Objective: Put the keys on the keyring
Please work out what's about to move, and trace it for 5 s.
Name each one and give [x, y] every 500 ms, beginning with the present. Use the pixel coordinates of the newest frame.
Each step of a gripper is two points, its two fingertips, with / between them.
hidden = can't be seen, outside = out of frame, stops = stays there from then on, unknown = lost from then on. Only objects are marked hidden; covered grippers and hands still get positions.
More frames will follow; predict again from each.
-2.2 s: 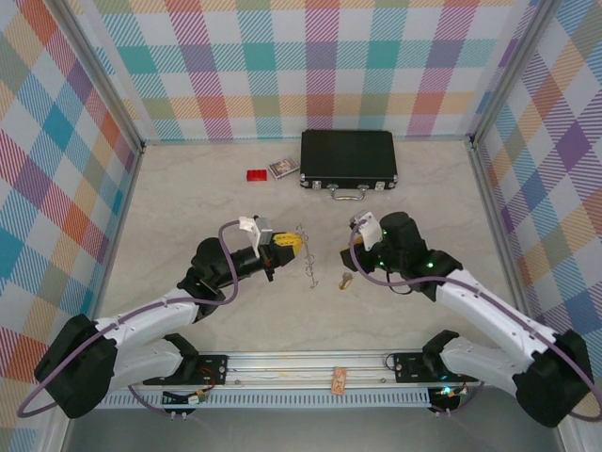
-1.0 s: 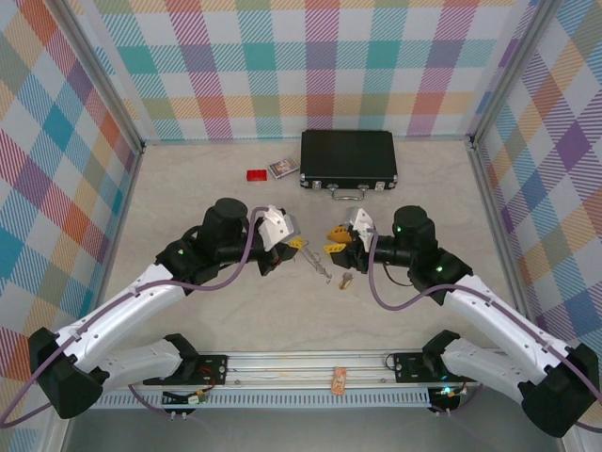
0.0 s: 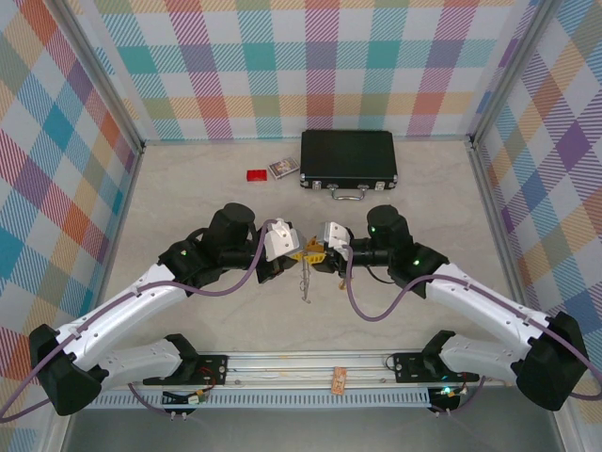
metal keyring plate with rings: [305, 270] [307, 268] [309, 266] [310, 263] [309, 259] [307, 255] [303, 249] [297, 245] [295, 247] [299, 249] [306, 254]
robot's left gripper: [301, 255]/[301, 255] [301, 255]/[301, 256] [300, 244]/[304, 252] [309, 244]/[310, 248] [311, 245]/[312, 246] [312, 245]/[312, 245] [296, 236]/[296, 236] [292, 235]/[292, 235] [291, 236]/[291, 236] [293, 236]/[293, 236] [303, 246]/[304, 246]
robot's right gripper: [305, 257]/[306, 250] [306, 255]/[306, 255] [314, 252]/[314, 252] [315, 248]/[315, 248] [317, 246]/[317, 246] [318, 251]/[324, 234] [329, 252]/[337, 234] stops

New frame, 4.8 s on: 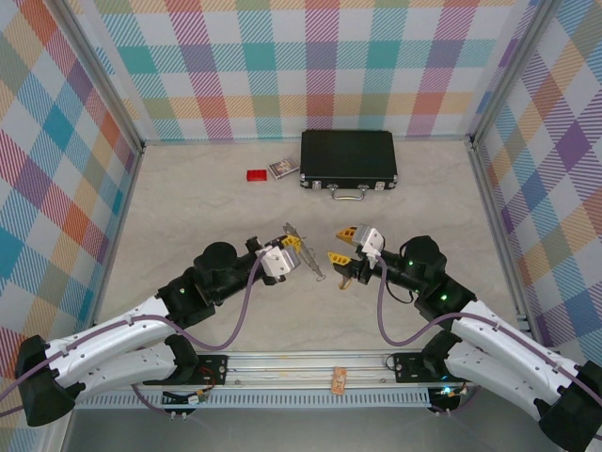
metal keyring plate with rings: [304, 250] [310, 260] [305, 260] [324, 268] [325, 272] [324, 273] [319, 265] [316, 264] stops
robot's left gripper: [298, 241]/[298, 241] [306, 250]/[307, 250] [304, 250]/[304, 250] [320, 257]/[320, 257] [320, 258]/[320, 259] [320, 261]/[320, 261] [314, 251]/[315, 252] [309, 251]/[309, 251] stops
robot's right gripper: [329, 253]/[336, 237] [326, 254]/[331, 242] [324, 256]/[329, 244] [329, 259]/[334, 247] [330, 260]/[334, 251] [328, 266]/[330, 258] [342, 256]/[347, 251] [354, 268]/[359, 267] [346, 267]/[352, 266] [348, 276]/[355, 275] [348, 273]/[351, 273]

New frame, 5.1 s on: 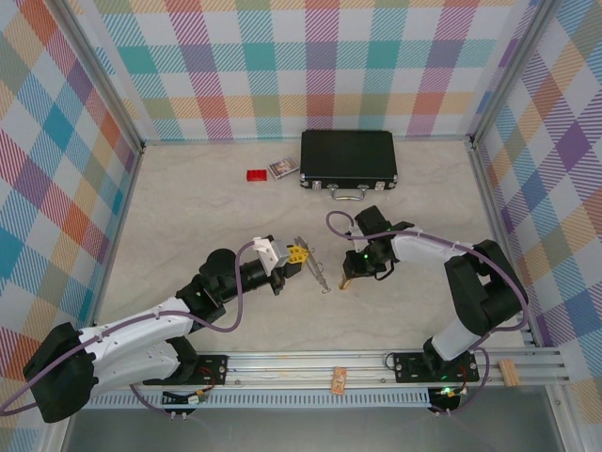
key with yellow tag: [345, 281] [345, 281] [345, 281] [345, 281] [345, 281] [345, 281] [343, 277] [340, 267] [332, 242] [335, 240] [341, 258]
robot's right gripper: [348, 273]/[351, 273] [343, 282]/[348, 282] [343, 260]/[351, 257] [346, 272]/[354, 268] [349, 277]/[354, 274] [349, 278]/[355, 276] [352, 277]/[352, 277] [345, 264]/[345, 264] [341, 239]/[341, 239] [341, 233]/[341, 233] [343, 252]/[343, 252]

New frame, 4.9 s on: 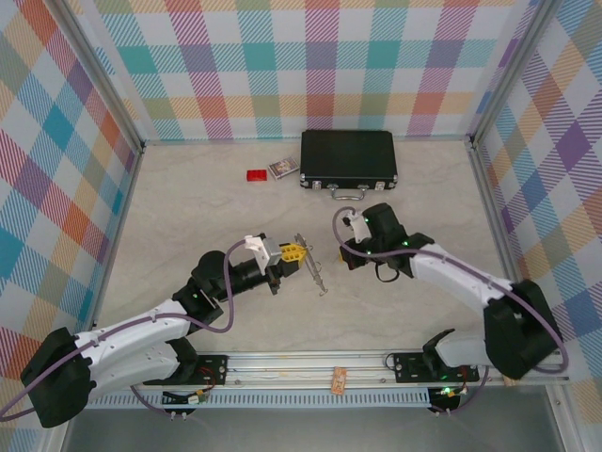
metal keyring plate with rings: [310, 263] [308, 265] [306, 267] [304, 270] [302, 271] [302, 271] [302, 270] [302, 270] [302, 270] [305, 260] [321, 249]
key with yellow tag: [341, 258] [341, 260] [340, 262] [340, 264] [340, 264] [340, 264] [340, 264] [340, 264] [340, 264] [340, 235] [357, 224]
robot's left gripper: [305, 250]/[305, 250] [302, 253]/[302, 253] [300, 256]/[300, 256] [297, 258]/[297, 258] [296, 259]/[296, 259] [295, 259]/[295, 259] [295, 258]/[295, 259] [295, 258]/[295, 259] [295, 258]/[295, 259] [298, 248]/[298, 248] [314, 232]/[314, 233]
robot's right gripper: [343, 251]/[343, 251] [343, 263]/[343, 263] [342, 268]/[349, 267] [338, 259]/[345, 257] [343, 266]/[348, 264] [343, 268]/[348, 266] [344, 267]/[346, 267] [343, 268]/[345, 267] [344, 266]/[344, 266] [346, 230]/[346, 230] [358, 215]/[358, 215]

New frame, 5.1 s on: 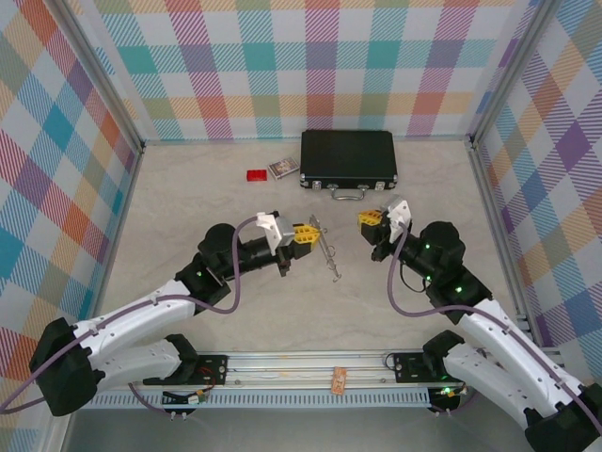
metal keyring plate with rings: [325, 247] [326, 257] [325, 261] [326, 263] stops
key with yellow tag: [360, 221] [342, 236] [340, 240] [335, 253] stops
robot's left gripper: [318, 233]/[318, 233] [322, 242]/[322, 242] [321, 246]/[321, 247] [322, 249]/[322, 249] stops
robot's right gripper: [360, 215]/[360, 215] [344, 230]/[344, 230] [341, 235]/[341, 235] [336, 250]/[336, 250] [336, 251]/[336, 251] [337, 250]/[337, 250] [335, 250]/[335, 250] stops

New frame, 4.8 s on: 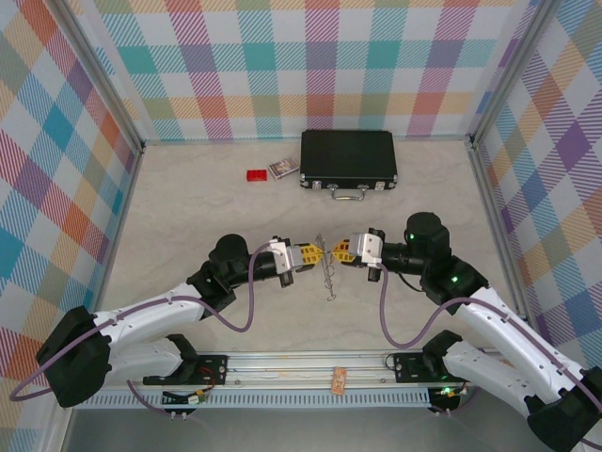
metal keyring plate with rings: [325, 266] [326, 268] [326, 270] [327, 273] [329, 274] [331, 276] [332, 278] [333, 280] [334, 277] [335, 274] [336, 272]
key with yellow tag: [332, 255] [332, 258] [331, 261] [331, 264] [333, 266] [335, 267] [337, 269] [336, 270] [338, 267] [340, 265] [341, 264]
robot's left gripper: [322, 253]/[322, 253] [322, 253]/[322, 254] [322, 254]/[322, 254] [323, 261]/[323, 261] [325, 265]/[325, 266] [327, 266]/[327, 266] [329, 267]/[329, 267] [330, 270]/[330, 271] [332, 270]/[332, 270] [332, 265]/[332, 265] [332, 260]/[332, 260]
robot's right gripper: [333, 252]/[333, 252] [332, 253]/[332, 253] [330, 256]/[330, 256] [334, 258]/[334, 258] [336, 261]/[336, 261] [337, 262]/[337, 262] [337, 265]/[337, 265] [334, 269]/[334, 264] [331, 269]/[330, 257] [341, 255]/[348, 235] [343, 274]/[351, 256]

